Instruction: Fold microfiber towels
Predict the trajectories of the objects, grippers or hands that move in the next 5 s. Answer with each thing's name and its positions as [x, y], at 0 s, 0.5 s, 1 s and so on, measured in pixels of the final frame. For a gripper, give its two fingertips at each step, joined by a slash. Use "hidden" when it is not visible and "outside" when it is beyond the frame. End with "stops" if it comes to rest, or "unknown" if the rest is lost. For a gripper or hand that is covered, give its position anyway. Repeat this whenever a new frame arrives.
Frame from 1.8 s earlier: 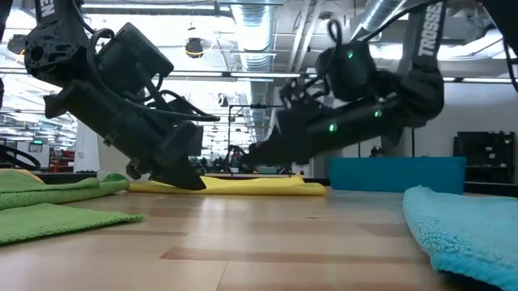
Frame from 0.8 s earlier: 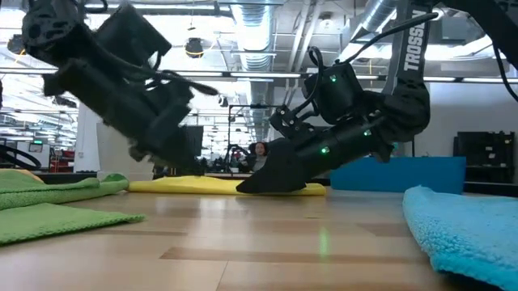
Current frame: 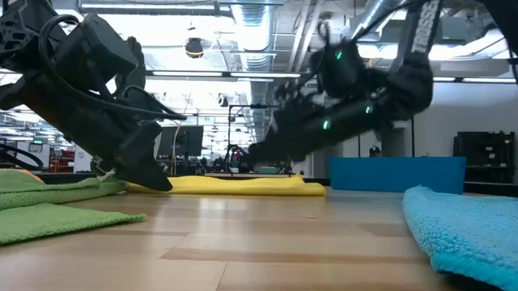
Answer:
yellow microfiber towel: [227, 186] [226, 186] [225, 186] [225, 186] [226, 186] [227, 186] [227, 186] [226, 186] [227, 186] [233, 186] [238, 187]
robot's left gripper: [165, 193]/[165, 193] [166, 193]/[166, 193] [172, 170]/[172, 170] [209, 127]/[209, 127] [278, 177]/[278, 177] [275, 197]/[275, 197] [276, 197]/[276, 197] [276, 197]/[276, 197] [278, 155]/[278, 155] [263, 197]/[263, 197] [272, 185]/[272, 185]
robot's right gripper: [240, 159]/[241, 160] [292, 183]/[293, 183] [294, 196]/[294, 196] [287, 162]/[287, 162] [295, 187]/[295, 187] [296, 175]/[296, 174] [308, 180]/[307, 176] [310, 204]/[309, 198] [312, 203]/[312, 203] [321, 194]/[320, 192] [330, 188]/[326, 181]

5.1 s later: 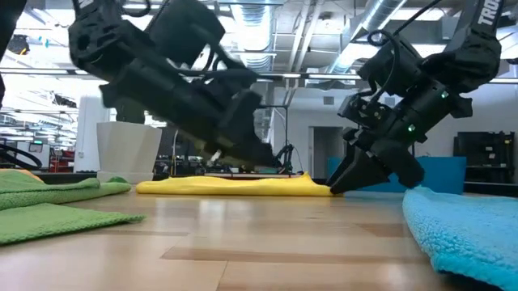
robot's left gripper: [277, 166]/[277, 166] [264, 195]/[264, 195] [266, 202]/[266, 202] [268, 204]/[268, 204] [255, 175]/[255, 175] [273, 178]/[273, 178] [287, 184]/[287, 184] [289, 200]/[289, 200] [292, 197]/[292, 197] [269, 166]/[269, 166] [248, 173]/[248, 173]
robot's right gripper: [332, 194]/[328, 187] [333, 197]/[332, 196] [319, 168]/[319, 167] [284, 172]/[284, 171] [298, 170]/[297, 169] [301, 173]/[301, 172] [300, 172]/[300, 171] [294, 161]/[294, 160] [287, 158]/[286, 158] [278, 145]/[277, 145] [266, 154]/[266, 153]

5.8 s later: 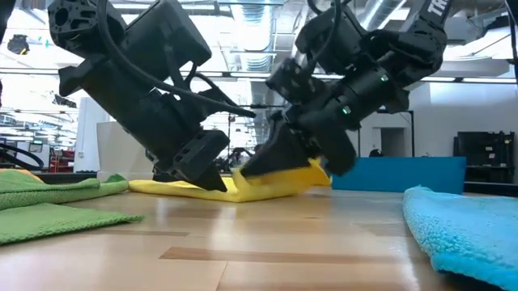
robot's left gripper: [222, 193]/[222, 193] [222, 193]/[222, 193] [226, 160]/[226, 160] [237, 125]/[237, 125] [236, 121]/[236, 121] [236, 122]/[236, 122] [237, 121]/[237, 121] [244, 116]/[244, 116] [227, 137]/[235, 137] [241, 154]/[249, 156] [236, 163]/[239, 164]
robot's right gripper: [242, 174]/[242, 173] [234, 183]/[234, 181] [232, 180]/[230, 174] [223, 168]/[222, 162] [232, 135]/[230, 130] [285, 173]/[278, 165] [272, 161]/[268, 152] [277, 137]/[274, 130] [294, 138]/[290, 133] [296, 140]/[292, 135] [297, 141]/[293, 137]

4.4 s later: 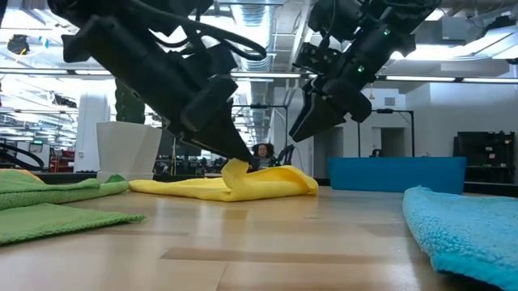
robot's left gripper: [238, 156]/[248, 159] [238, 161]/[242, 162] [229, 165]/[229, 165] [216, 168]/[216, 168] [216, 167]/[216, 167] [216, 167]/[216, 167] [216, 167]/[216, 167] [216, 167]/[216, 167] [216, 168]/[216, 168] [216, 168]/[216, 168] [212, 171]/[212, 171]
robot's right gripper: [295, 140]/[291, 135] [297, 141]/[293, 136] [297, 159]/[292, 154] [305, 165]/[299, 159] [319, 185]/[313, 173] [316, 188]/[312, 178] [314, 190]/[311, 183] [308, 177]/[308, 176] [298, 164]/[298, 162] [295, 165]/[294, 161] [327, 168]/[326, 164]

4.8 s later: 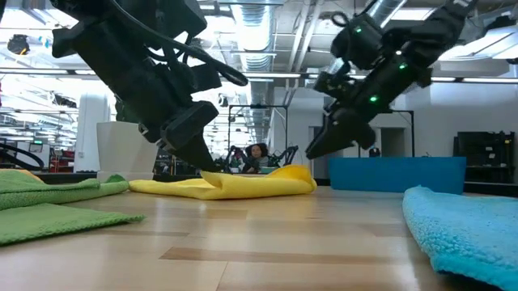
yellow microfiber towel: [227, 185] [227, 185] [226, 185] [226, 185] [222, 181] [216, 182] [209, 182] [203, 182] [197, 183] stops
robot's left gripper: [212, 170]/[212, 170] [210, 171]/[210, 171] [209, 173]/[209, 173] [209, 174]/[209, 174] [208, 137]/[208, 137] [186, 155]/[186, 155] [159, 161]/[159, 161] [144, 166]/[144, 166] [130, 184]/[130, 184] stops
robot's right gripper: [308, 157]/[308, 152] [321, 187]/[320, 179] [306, 172]/[307, 165] [305, 161]/[307, 156] [306, 145]/[308, 141] [306, 149]/[307, 145] [306, 149]/[307, 145] [305, 148]/[307, 144] [300, 144]/[301, 141] [268, 112]/[269, 112] [239, 163]/[241, 161]

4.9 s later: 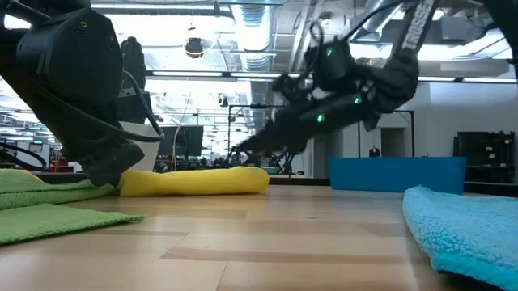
yellow microfiber towel: [194, 183] [192, 184] [176, 176] [177, 180] [178, 182] [181, 183] [231, 183] [270, 184] [277, 186] stops
robot's left gripper: [129, 186]/[129, 186] [129, 185]/[129, 185] [128, 126]/[128, 126] [141, 153]/[141, 153] [128, 171]/[128, 171] [132, 170]/[132, 170] [178, 148]/[178, 148] [217, 185]/[218, 185] [235, 182]/[245, 185] [233, 186]/[245, 191] [233, 188]/[245, 192]
robot's right gripper: [237, 150]/[239, 149] [247, 187]/[249, 186] [244, 177]/[247, 175] [235, 162]/[238, 161] [216, 150]/[219, 149] [218, 182]/[221, 180] [269, 194]/[271, 192] [304, 177]/[304, 175] [298, 162]/[295, 155] [292, 179]/[286, 173] [293, 173]/[290, 170]

